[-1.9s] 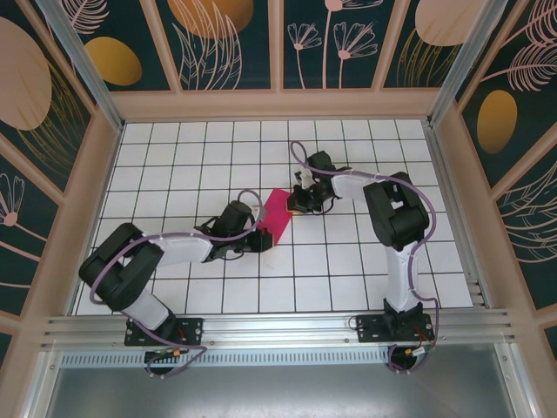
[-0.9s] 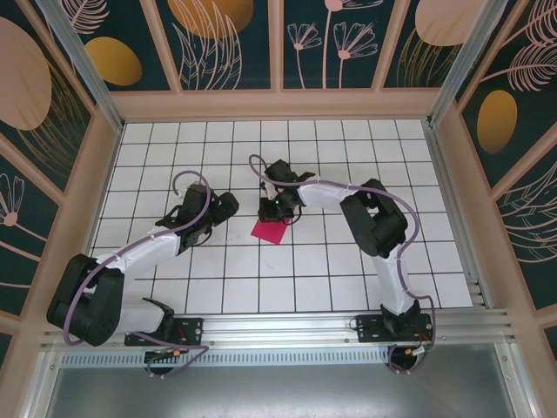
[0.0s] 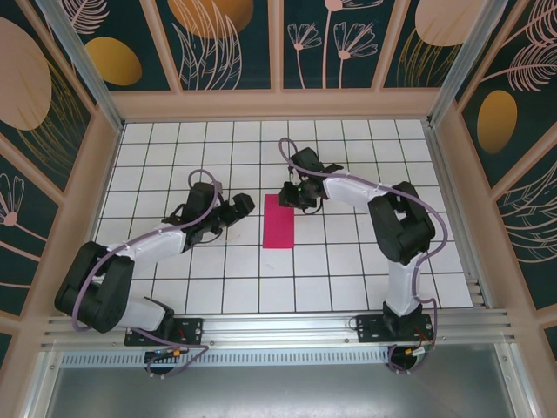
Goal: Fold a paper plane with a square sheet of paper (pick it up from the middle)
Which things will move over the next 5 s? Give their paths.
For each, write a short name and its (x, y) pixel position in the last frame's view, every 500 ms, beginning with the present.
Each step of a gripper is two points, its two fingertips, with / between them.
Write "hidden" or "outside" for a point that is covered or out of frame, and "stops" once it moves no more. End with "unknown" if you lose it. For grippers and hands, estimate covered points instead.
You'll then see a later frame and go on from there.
robot's left gripper: (232, 218)/(251, 204) (251, 234)/(269, 220) (260, 241)/(277, 226) (267, 241)/(282, 227) (275, 231)/(288, 219) (280, 228)/(292, 217) (280, 223)/(287, 217) (280, 224)/(284, 220) (280, 224)/(284, 220) (282, 224)/(286, 220) (285, 224)/(288, 221)
robot's right gripper: (283, 203)/(289, 204) (286, 208)/(292, 209) (287, 207)/(292, 209) (287, 207)/(292, 209) (288, 207)/(292, 209) (288, 207)/(292, 208) (288, 207)/(293, 209) (291, 220)/(296, 222) stops

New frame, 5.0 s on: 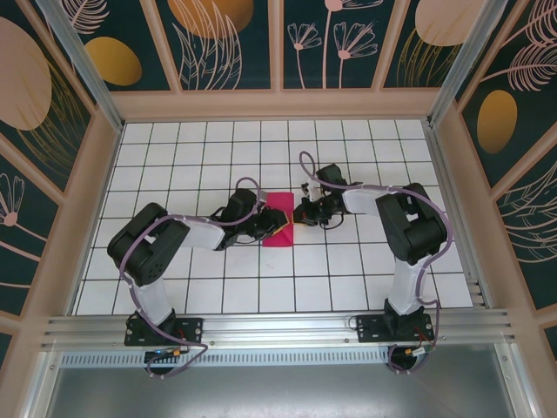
robot's left gripper: (285, 224)/(288, 221) (285, 226)/(288, 223) (285, 227)/(288, 224) (285, 225)/(289, 222) (287, 223)/(290, 220) (286, 225)/(289, 222) (285, 227)/(288, 224) (282, 227)/(287, 224) (277, 230)/(278, 229) (272, 235)/(273, 234) (263, 236)/(264, 236)

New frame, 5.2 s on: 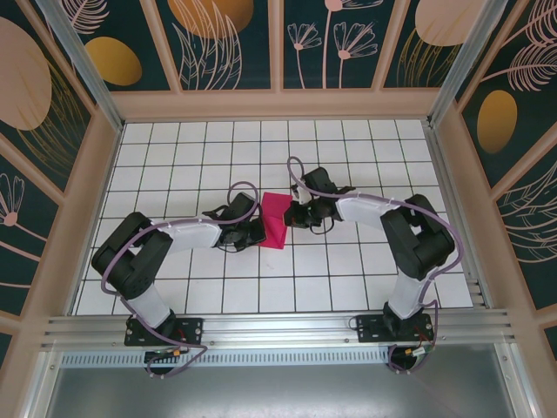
robot's left gripper: (262, 237)/(262, 237) (262, 238)/(263, 237) (277, 220)/(278, 220) (279, 226)/(280, 226) stops

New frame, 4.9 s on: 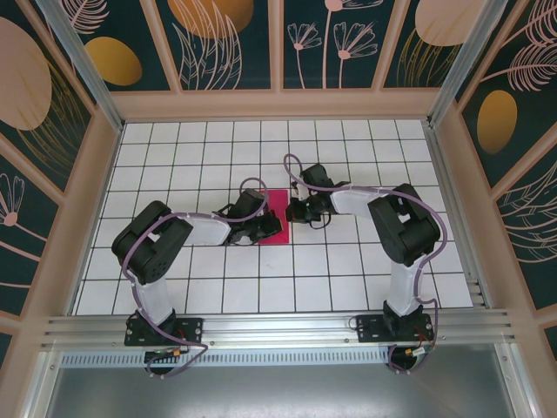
robot's left gripper: (280, 228)/(280, 228) (278, 227)/(279, 227) (278, 227)/(279, 227) (278, 227)/(279, 227) (278, 227)/(278, 227) (278, 227)/(278, 227) (275, 225)/(276, 225) (266, 220)/(267, 219) (252, 211)/(253, 210) (272, 207)/(273, 206) (267, 218)/(268, 217)
robot's right gripper: (288, 218)/(288, 218) (291, 217)/(292, 217) (287, 233)/(287, 233) (286, 238)/(286, 238) (287, 237)/(287, 237) (288, 238)/(288, 238) (289, 238)/(290, 238) stops

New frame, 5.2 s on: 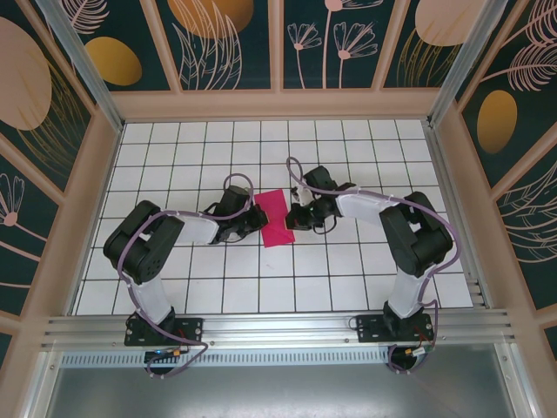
red sheet of paper: (273, 218) (273, 218) (273, 218) (273, 218) (274, 218) (274, 218) (275, 217) (275, 217) (275, 216) (271, 209) (250, 176)
robot's left gripper: (266, 220)/(266, 220) (265, 220)/(266, 220) (265, 220)/(266, 220) (265, 220)/(265, 220) (265, 220)/(266, 220) (263, 202)/(272, 197) (263, 214)/(271, 207) (265, 217)/(273, 210) (271, 220)/(277, 215) (274, 213)/(275, 212) (255, 174)/(255, 174)
robot's right gripper: (287, 228)/(287, 228) (276, 226)/(276, 226) (278, 231)/(278, 231) (287, 236)/(287, 236) (298, 240)/(298, 240) (291, 214)/(297, 215) (285, 213)/(289, 214) (290, 211)/(291, 211) (291, 211)/(291, 211) (299, 191)/(312, 195) (319, 179)/(341, 189)

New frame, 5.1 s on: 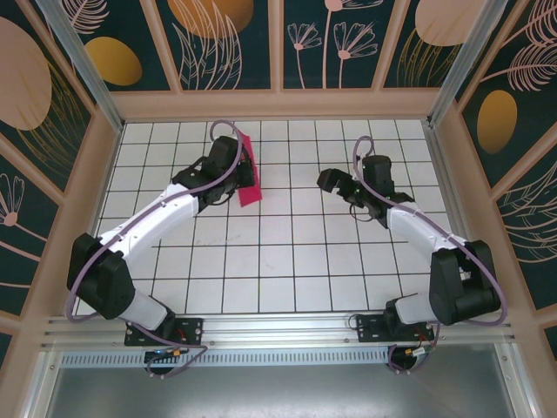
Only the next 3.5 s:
red sheet of paper: (245, 169) (213, 179) (233, 183) (253, 188) (255, 191) (257, 194) (262, 200) (273, 212)
robot's left gripper: (247, 171)/(247, 170) (227, 183)/(228, 184) (251, 199)/(252, 199) (261, 196)/(272, 198) (229, 182)/(257, 173) (201, 213)/(224, 195) (205, 212)/(226, 194) (220, 206)/(236, 194)
robot's right gripper: (321, 179)/(343, 189) (338, 174)/(360, 188) (346, 176)/(367, 192) (345, 174)/(365, 191) (304, 171)/(319, 178) (246, 188)/(252, 189) (246, 199)/(252, 199) (264, 224)/(273, 221)

